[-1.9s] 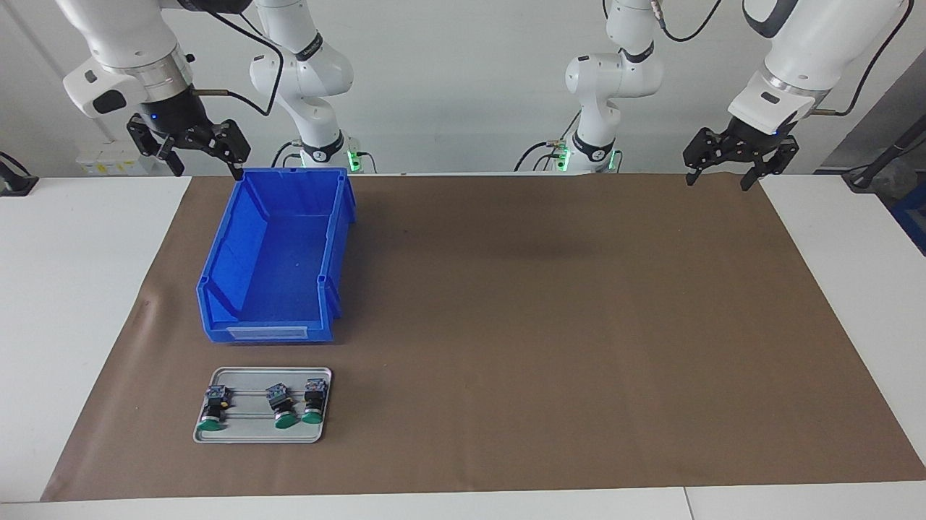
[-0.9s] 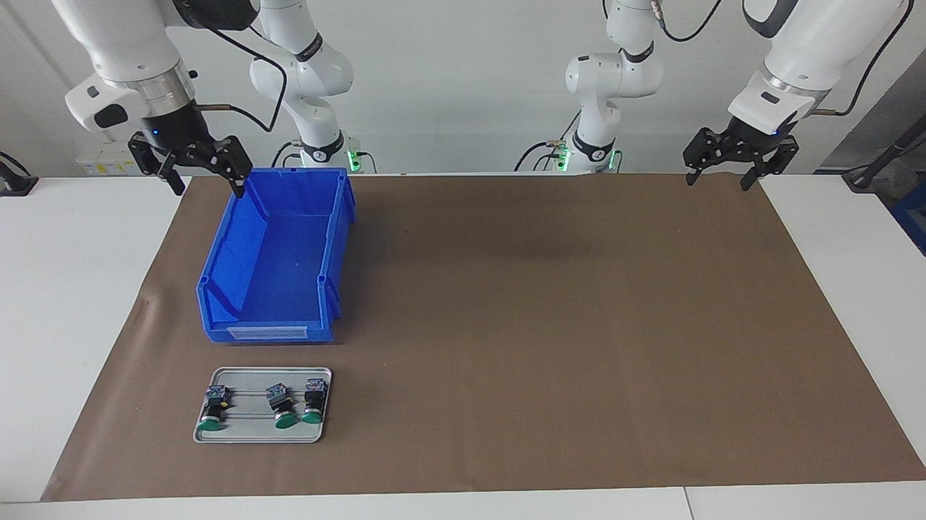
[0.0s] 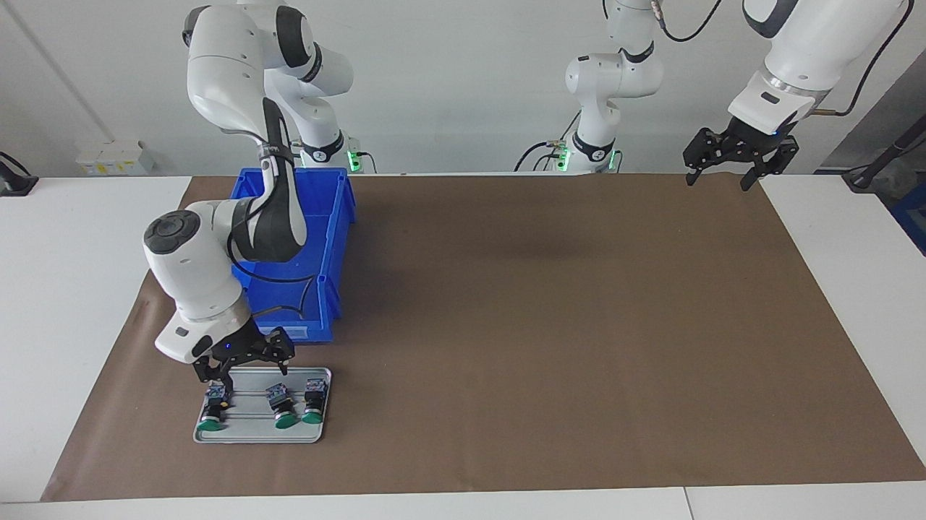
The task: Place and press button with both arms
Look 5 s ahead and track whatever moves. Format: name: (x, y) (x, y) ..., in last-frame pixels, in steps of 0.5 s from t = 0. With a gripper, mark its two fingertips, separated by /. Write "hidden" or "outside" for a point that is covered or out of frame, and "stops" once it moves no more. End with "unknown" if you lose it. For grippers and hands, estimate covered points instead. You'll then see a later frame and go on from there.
green-capped push button: (282, 406) (282, 406) (280, 406) (273, 408) (270, 391) (294, 345) (382, 321) (470, 297) (523, 284) stops
robot's right gripper: (231, 384)/(281, 370) (246, 406)/(292, 388) (254, 412)/(295, 396) (264, 411)/(284, 403) (249, 386)/(271, 383) (303, 321)/(320, 330) (432, 276)/(441, 291) (514, 278)/(520, 291) (525, 278)/(530, 291) (526, 285)/(530, 297) (516, 275)/(530, 301)

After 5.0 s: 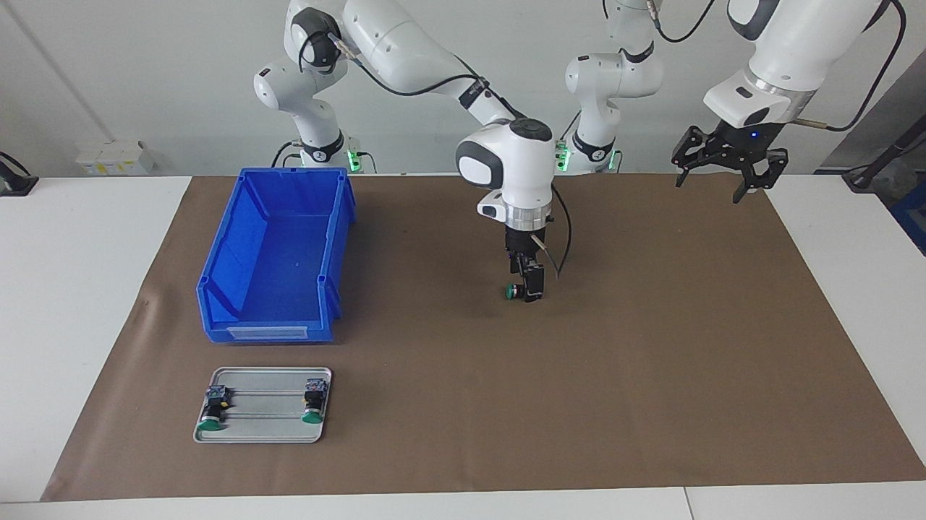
green-capped push button: (524, 290) (524, 290) (524, 290) (524, 290) (524, 290) (524, 290) (524, 290) (524, 290) (537, 295) (558, 301) (570, 304)
robot's left gripper: (682, 183)/(736, 197) (635, 191)/(671, 222) (559, 219)/(575, 250) (526, 256)/(538, 284) (501, 280)/(512, 309) (496, 285)/(506, 313) (499, 283)/(507, 310) (503, 280)/(510, 307) (510, 288)/(513, 302) (530, 294)/(535, 309) (563, 302)/(571, 318)
robot's right gripper: (515, 274)/(529, 301) (397, 261)/(422, 288) (250, 240)/(291, 259) (181, 179)/(234, 184) (195, 191)/(247, 196) (202, 192)/(253, 198) stops

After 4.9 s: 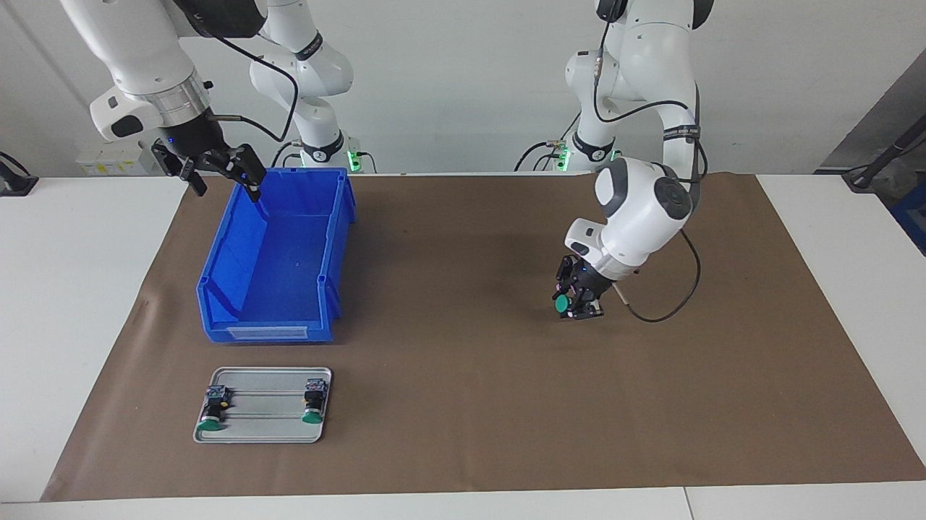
green-capped push button: (573, 306) (561, 298) (550, 290) (553, 278) (556, 266) stops
robot's left gripper: (558, 301)/(566, 317) (550, 294)/(558, 309) (537, 284)/(545, 299) (551, 269)/(558, 284) (549, 256)/(555, 270) (549, 252)/(558, 271) (556, 252)/(568, 274) (584, 249)/(595, 272) (605, 242)/(615, 267) (611, 236)/(617, 246) (598, 249)/(598, 249)
robot's right gripper: (204, 192)/(255, 198) (206, 193)/(256, 198) (207, 191)/(257, 197) (208, 191)/(257, 197) (208, 190)/(257, 196) (208, 190)/(258, 196) (209, 190)/(258, 196) (209, 191)/(258, 196) (209, 190)/(258, 196) (197, 185)/(248, 192) (190, 171)/(242, 178)

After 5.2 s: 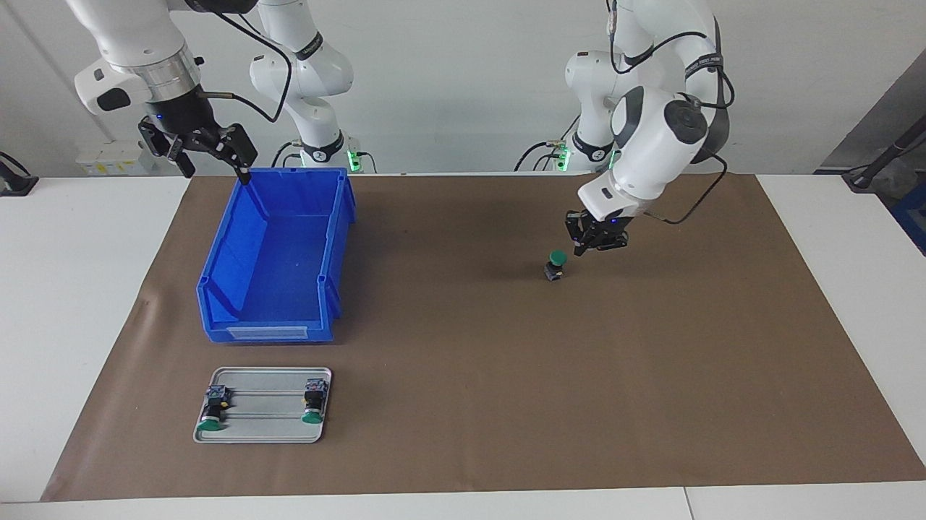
robot's left gripper: (579, 252)/(580, 253) (569, 257)/(569, 257) (561, 261)/(562, 261) (562, 262)/(563, 262) (568, 257)/(588, 261) (632, 231)/(678, 236) (712, 190)/(763, 193) (721, 177)/(774, 181) stops
robot's right gripper: (192, 174)/(244, 180) (193, 176)/(245, 183) (193, 177)/(245, 183) (194, 177)/(245, 183) (194, 177)/(245, 183) (194, 177)/(245, 183) (194, 177)/(246, 183) (194, 177)/(246, 183) (237, 177)/(291, 180) (389, 194)/(439, 189) (507, 239)/(548, 231)

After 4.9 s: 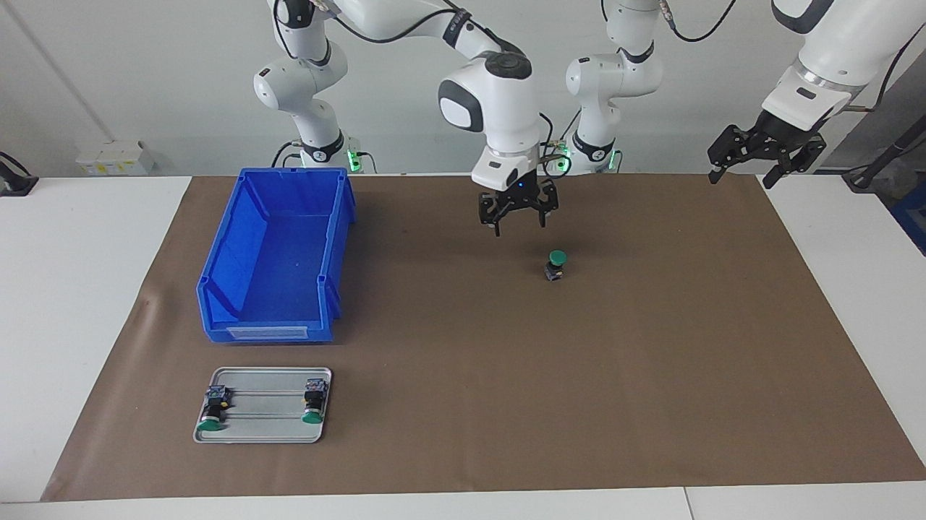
green-capped push button: (556, 266) (556, 266) (556, 266) (556, 266) (555, 266) (553, 266) (550, 255) (480, 253) (375, 260) (270, 267) (260, 277)
robot's right gripper: (498, 234)/(540, 226) (533, 260)/(571, 253) (540, 265)/(576, 257) (539, 271)/(574, 263) (537, 271)/(568, 265) (545, 272)/(559, 269) (546, 266)/(561, 264) (471, 237)/(491, 236) (306, 237)/(328, 238) (238, 272)/(258, 272) (250, 276)/(266, 277)

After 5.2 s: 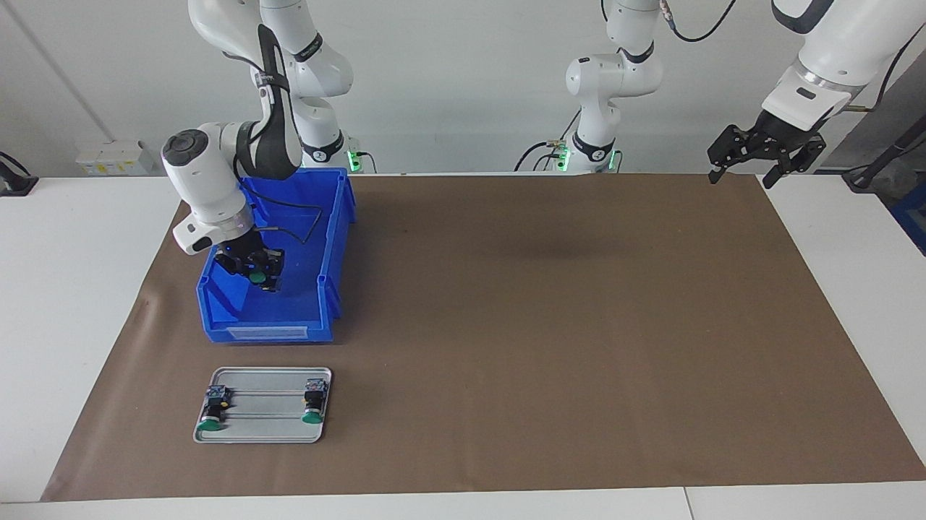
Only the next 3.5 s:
green-capped push button: (263, 280) (279, 289) (290, 291) stops
robot's right gripper: (256, 282)/(272, 283) (273, 292)/(288, 293) (255, 284)/(294, 286) (205, 227)/(253, 230) (167, 166)/(219, 173) stops

